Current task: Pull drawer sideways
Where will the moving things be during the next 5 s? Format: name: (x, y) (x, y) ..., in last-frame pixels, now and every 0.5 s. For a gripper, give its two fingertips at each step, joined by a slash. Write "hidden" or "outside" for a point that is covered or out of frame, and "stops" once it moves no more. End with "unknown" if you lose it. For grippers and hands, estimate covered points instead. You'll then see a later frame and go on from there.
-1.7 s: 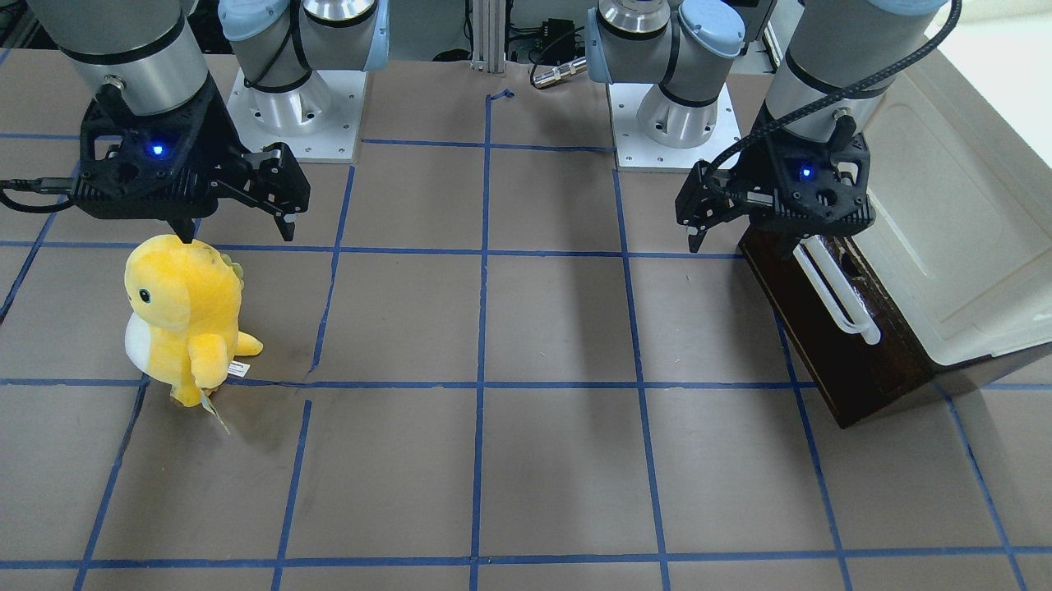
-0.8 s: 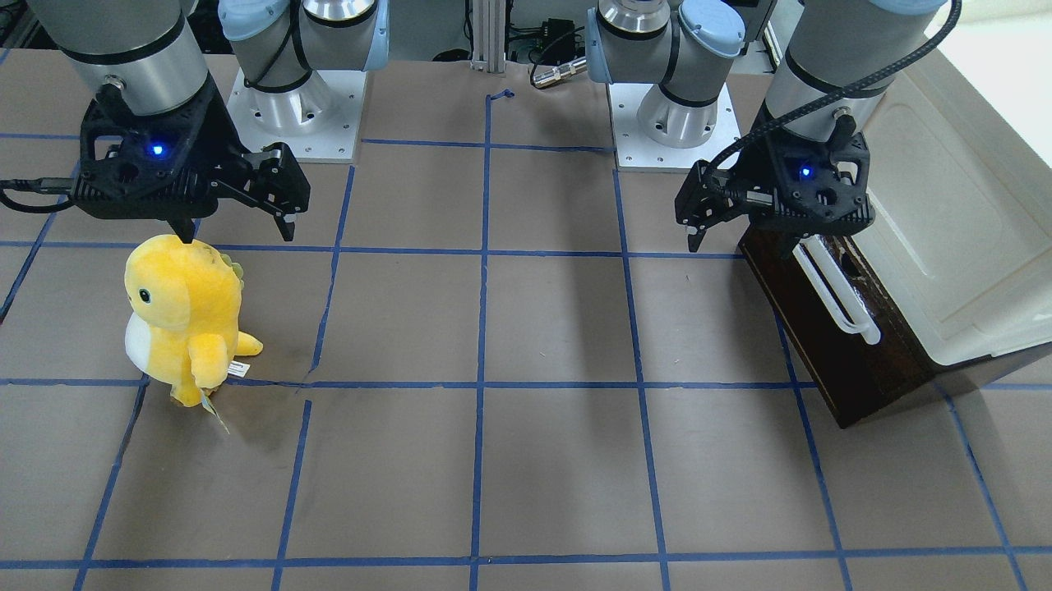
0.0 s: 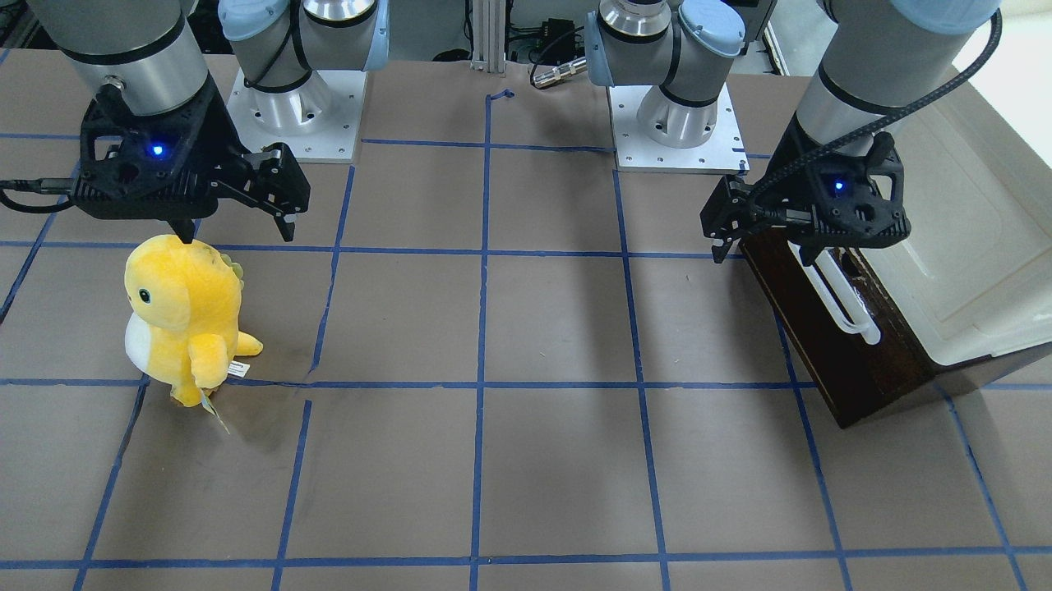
right gripper: (718, 261)/(809, 264) (742, 285)/(821, 287) (767, 309)/(832, 310) (790, 317)/(842, 309) (811, 307)/(850, 286) (825, 305)/(851, 284) (826, 304)/(851, 282) stops

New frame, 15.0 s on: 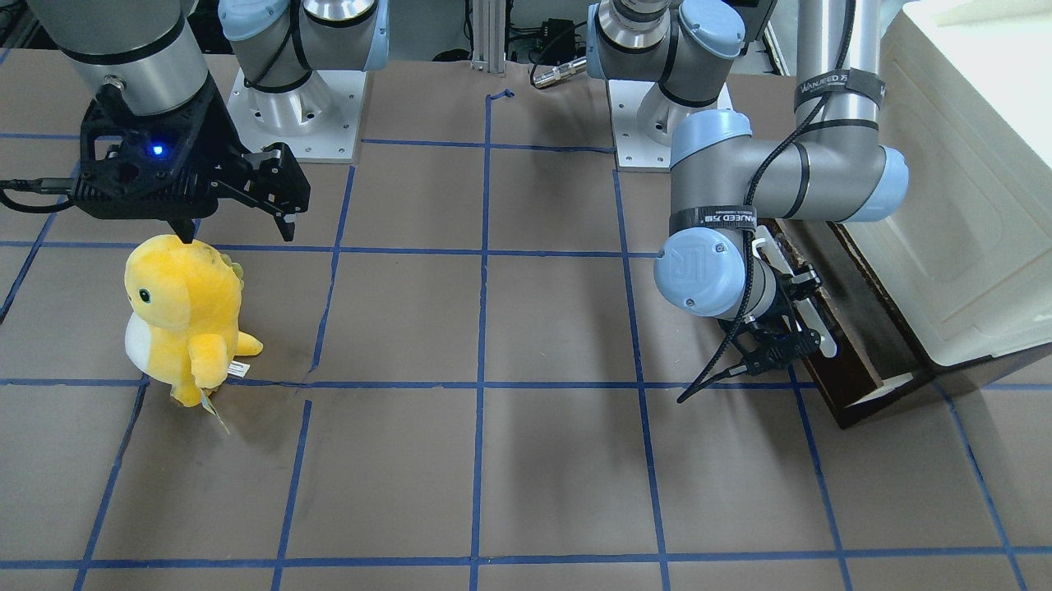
dark wooden drawer with white handle: (870, 295) (860, 297) (850, 298) (841, 299) (832, 301) (823, 302) stops
right gripper: (800, 302)/(819, 281) (789, 303)/(807, 281) (778, 303)/(796, 282) (768, 304)/(786, 283) (759, 305)/(777, 284) (749, 307)/(767, 285) (728, 307)/(761, 292) (702, 307)/(757, 300) (687, 285)/(761, 286) (687, 234)/(777, 242) (687, 212)/(780, 223)

